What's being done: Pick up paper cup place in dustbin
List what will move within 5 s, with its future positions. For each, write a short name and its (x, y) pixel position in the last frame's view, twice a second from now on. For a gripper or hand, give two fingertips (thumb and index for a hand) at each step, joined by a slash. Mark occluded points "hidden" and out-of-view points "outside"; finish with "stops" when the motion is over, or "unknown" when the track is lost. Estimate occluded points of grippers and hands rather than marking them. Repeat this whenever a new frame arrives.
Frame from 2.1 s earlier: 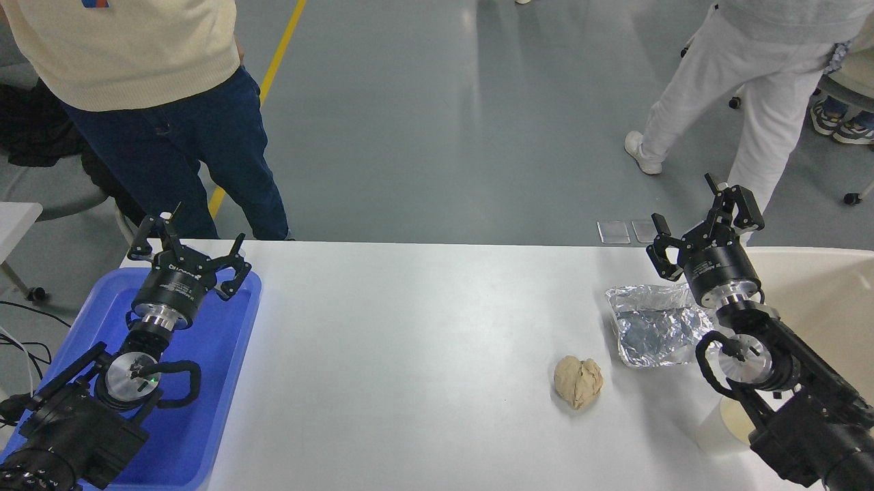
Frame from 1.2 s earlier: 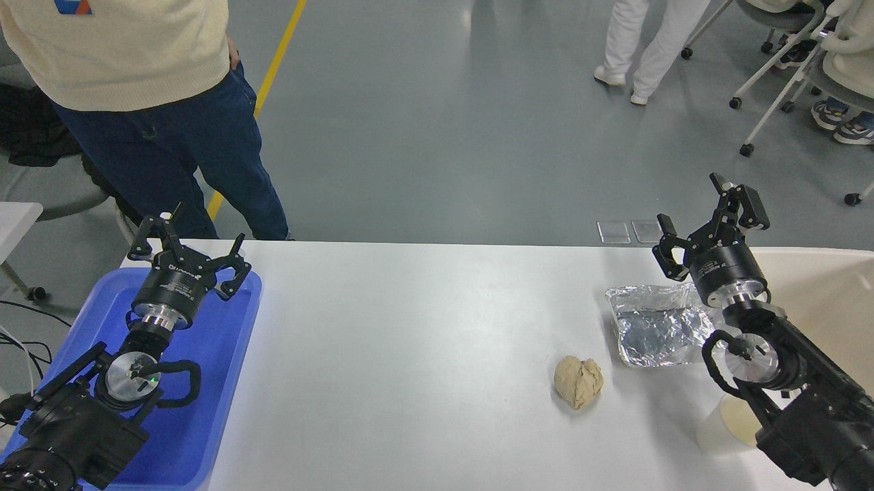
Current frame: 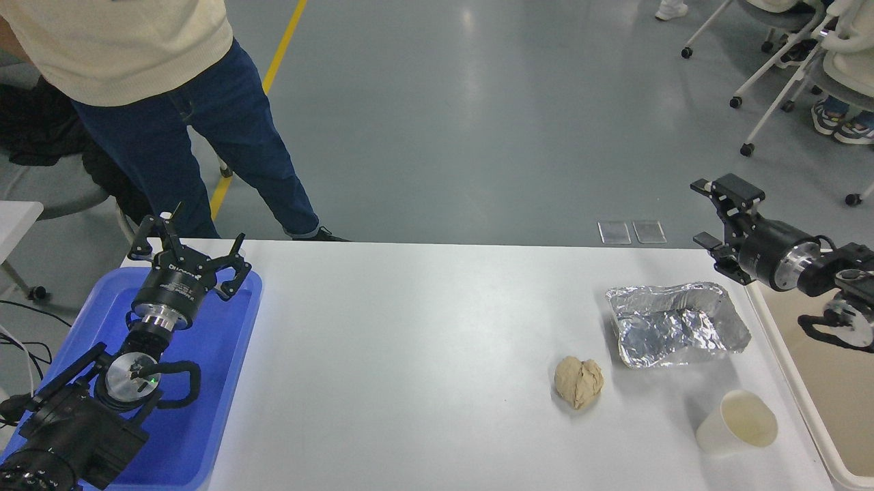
person's hand: outside (153, 65)/(162, 85) (194, 77)/(208, 89) (275, 93)/(286, 98) (304, 93)/(316, 101) (316, 95)/(327, 105) (311, 90)/(320, 101) (308, 89)/(316, 100) (304, 85)/(312, 95) (306, 86)/(314, 95) (299, 80)/(307, 89)
robot's right gripper: (694, 188)/(697, 236) (685, 230)/(719, 265) (693, 249)/(751, 268) (694, 203)/(764, 201) (691, 168)/(767, 155) (744, 190)/(827, 178) (807, 262)/outside (785, 350)/(864, 366) (741, 403)/(809, 418) (748, 416)/(815, 425) (749, 420)/(809, 428)

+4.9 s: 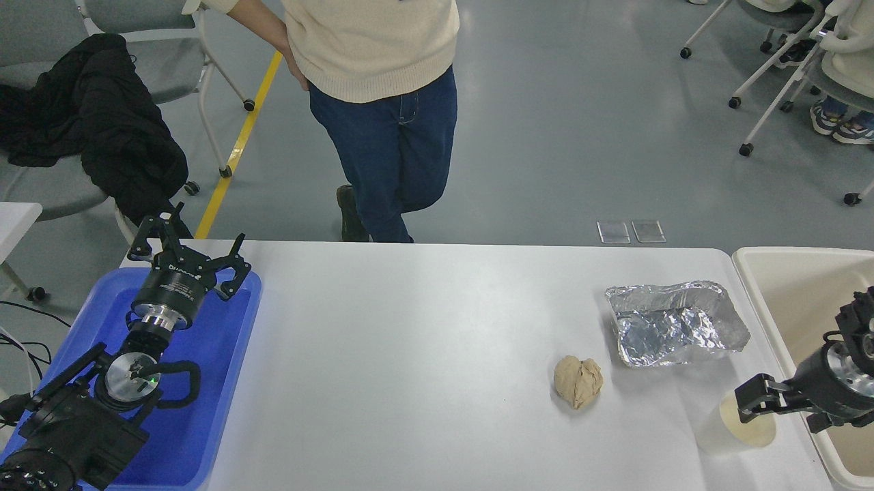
white paper cup: (736, 423) (736, 423) (738, 423) (733, 413) (730, 361) (744, 291) (773, 240) hidden hidden hidden hidden
person's hand: (299, 80)/(307, 90) (298, 78)/(306, 86) (310, 87)/(318, 97) (310, 87)/(318, 97) (311, 88)/(319, 97) (311, 88)/(319, 97) (308, 86)/(316, 94) (309, 87)/(318, 95) (313, 88)/(321, 96) (317, 89)/(325, 98) (326, 86)/(336, 95)
robot's right gripper: (749, 418)/(812, 427) (762, 431)/(774, 433) (765, 433)/(765, 433) (761, 427)/(761, 427) (757, 371)/(757, 371) (776, 285)/(776, 285) (841, 242)/(841, 242) outside outside outside outside

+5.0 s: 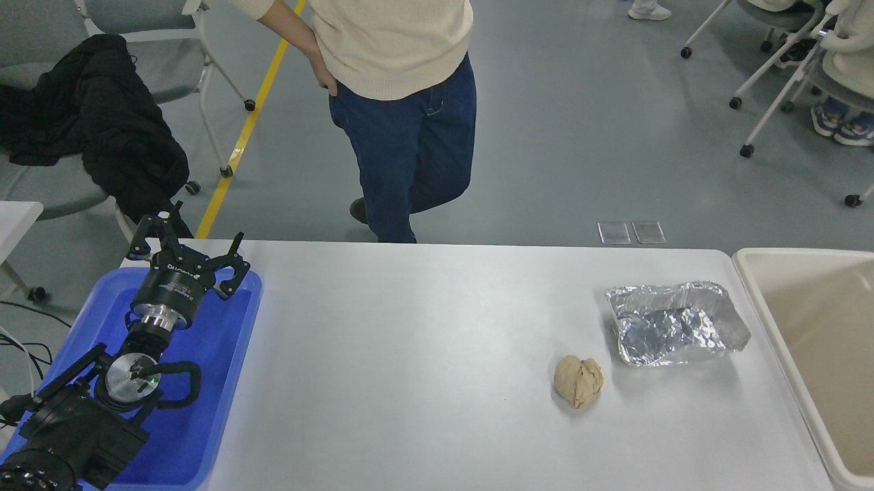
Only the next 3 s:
person's hand: (326, 86)/(336, 95) (368, 75)/(377, 86) (414, 64)/(420, 75) (415, 64)/(421, 74) (408, 65)/(414, 76) stops
robot's right gripper: outside outside outside outside outside (843, 285)/outside (805, 271)/outside

